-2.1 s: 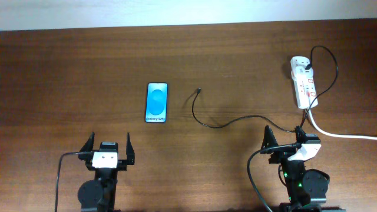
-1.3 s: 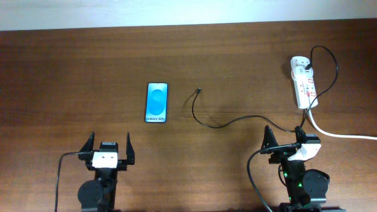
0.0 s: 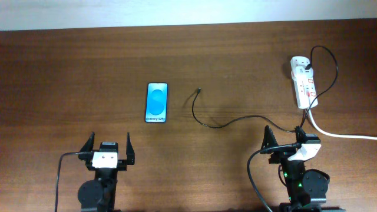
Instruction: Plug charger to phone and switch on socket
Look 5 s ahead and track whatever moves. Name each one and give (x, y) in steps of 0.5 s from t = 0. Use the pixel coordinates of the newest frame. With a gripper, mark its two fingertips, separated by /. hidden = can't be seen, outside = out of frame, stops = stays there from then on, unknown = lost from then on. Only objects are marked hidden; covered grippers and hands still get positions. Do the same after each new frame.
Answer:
robot's left gripper: (94, 134)/(127, 134) (95, 132)/(128, 134) (96, 108)/(130, 113) (112, 80)/(140, 85) (119, 80)/(147, 85) (136, 74)/(164, 75) (141, 94)/(167, 96) (144, 100)/(168, 103) (144, 105)/(169, 105) (147, 105)/(169, 105) (149, 105)/(168, 105)

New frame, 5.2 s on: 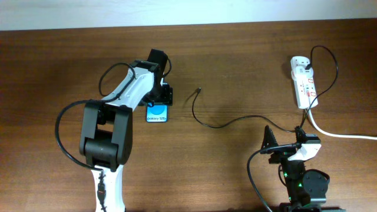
blue-screen Galaxy smartphone: (157, 102) (157, 100) (157, 97) (162, 95) (167, 93) (172, 90) (166, 90) (152, 90) (140, 90) (149, 88) (157, 87)
robot's left gripper: (149, 105)/(168, 105) (148, 102)/(167, 102) (149, 97)/(168, 97) (147, 88)/(168, 86) (168, 102)/(187, 90) (167, 102)/(180, 83) (168, 100)/(181, 81) (135, 95)/(152, 83) (131, 95)/(149, 84) (142, 93)/(160, 81) (151, 95)/(164, 78)
robot's right gripper: (268, 126)/(296, 127) (268, 126)/(296, 127) (268, 126)/(296, 127) (268, 126)/(296, 127) (268, 126)/(296, 127) (268, 126)/(296, 127) (268, 126)/(296, 127) (268, 126)/(296, 127) (266, 127)/(294, 126) (249, 108)/(273, 104) (213, 91)/(224, 93)

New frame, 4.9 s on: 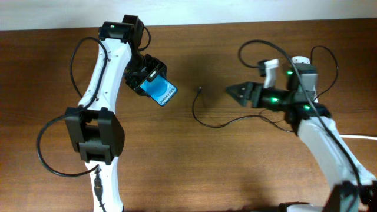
blue-screen Galaxy smartphone: (157, 87) (160, 87) (171, 89) (173, 90) (175, 91) (176, 91) (181, 91) (207, 66) (214, 48) (195, 42) (186, 42)
robot's left gripper: (150, 95)/(164, 79) (152, 95)/(165, 78) (166, 96)/(179, 79) (168, 96)/(182, 80) (170, 97)/(184, 81) (174, 94)/(184, 83) (175, 89)/(179, 85) (177, 73)/(187, 66) (180, 47)/(183, 38) (179, 45)/(183, 32) (178, 42)/(181, 34)
robot's right gripper: (225, 90)/(236, 91) (176, 92)/(188, 95) (175, 93)/(182, 96) (178, 91)/(183, 93) (179, 91)/(182, 92) (180, 93)/(180, 93) (190, 89)/(190, 89) (214, 67)/(214, 67) (210, 44)/(210, 44) (188, 48)/(188, 48) (187, 50)/(187, 50)

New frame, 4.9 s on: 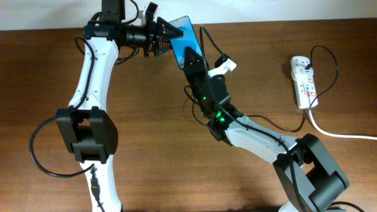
blue-screen Galaxy smartphone: (187, 42) (184, 42) (183, 43) (183, 44) (173, 42) (155, 63) (141, 62) (134, 58) (133, 60) (136, 57) (138, 56)
robot's left gripper: (178, 43)/(182, 33) (178, 40)/(180, 33) (178, 37)/(180, 32) (179, 35)/(180, 33) (183, 36)/(183, 36) (150, 54)/(150, 54) (147, 55)/(147, 55) (130, 51)/(130, 51) (130, 52)/(131, 52) (136, 49)/(136, 48) (137, 48)/(137, 47)
robot's right gripper: (188, 50)/(188, 50) (185, 50)/(185, 51) (184, 50)/(184, 50) (185, 49)/(185, 50) (177, 49)/(183, 57) (209, 88)/(221, 97) (203, 91)/(217, 93) (193, 91)/(204, 95) (192, 91)/(196, 93) (192, 91)/(192, 91) (187, 111)/(191, 111)

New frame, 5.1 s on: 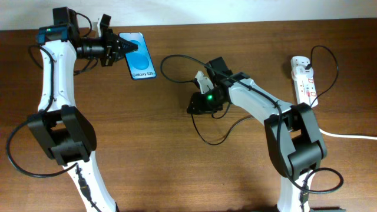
blue-screen Galaxy smartphone: (138, 56) (138, 56) (138, 56) (138, 56) (156, 49) (176, 41) (193, 34) (198, 36) stops
black charging cable: (267, 120) (267, 121) (267, 121) (266, 121) (275, 118) (279, 113) (268, 108) stops
robot's left gripper: (137, 48)/(137, 47) (137, 48)/(137, 47) (137, 48)/(137, 47) (137, 48)/(137, 48) (150, 45)/(150, 45) (190, 27)/(190, 27) (193, 23)/(193, 23) (202, 27)/(202, 27) stops
robot's right gripper: (188, 111)/(195, 111) (183, 112)/(196, 113) (185, 113)/(189, 115) (182, 115)/(182, 115) (201, 92)/(201, 92) (212, 99)/(212, 99) (195, 84)/(195, 84) (194, 83)/(194, 83) (196, 82)/(196, 82) (195, 84)/(195, 84) (200, 82)/(200, 82)

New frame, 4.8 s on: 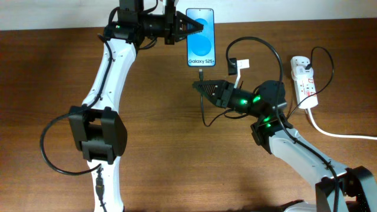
blue-screen Galaxy smartphone: (200, 37) (199, 37) (202, 38) (203, 38) (205, 38) (206, 38) (206, 38) (207, 38) (208, 39) (200, 46) (184, 65)
black charging cable: (268, 108) (270, 107) (270, 107) (270, 107) (270, 107) (270, 107) (270, 107) (270, 107) (271, 107) (268, 111) (261, 123)
robot's left gripper: (202, 27)/(202, 27) (200, 26)/(200, 26) (203, 27)/(203, 27) (203, 27)/(203, 27) (207, 28)/(207, 28) (207, 28)/(207, 28) (207, 28)/(207, 28) (208, 29)/(208, 29) (209, 29)/(209, 29) (208, 30)/(208, 30) (189, 51)/(189, 51)
robot's right gripper: (195, 84)/(195, 84) (199, 83)/(199, 83) (199, 84)/(199, 84) (199, 84)/(199, 84) (199, 83)/(199, 83) (199, 83)/(199, 83) (202, 82)/(202, 82) (202, 81)/(202, 81) (202, 80)/(202, 81) (207, 72)/(209, 73) (230, 72)/(231, 75)

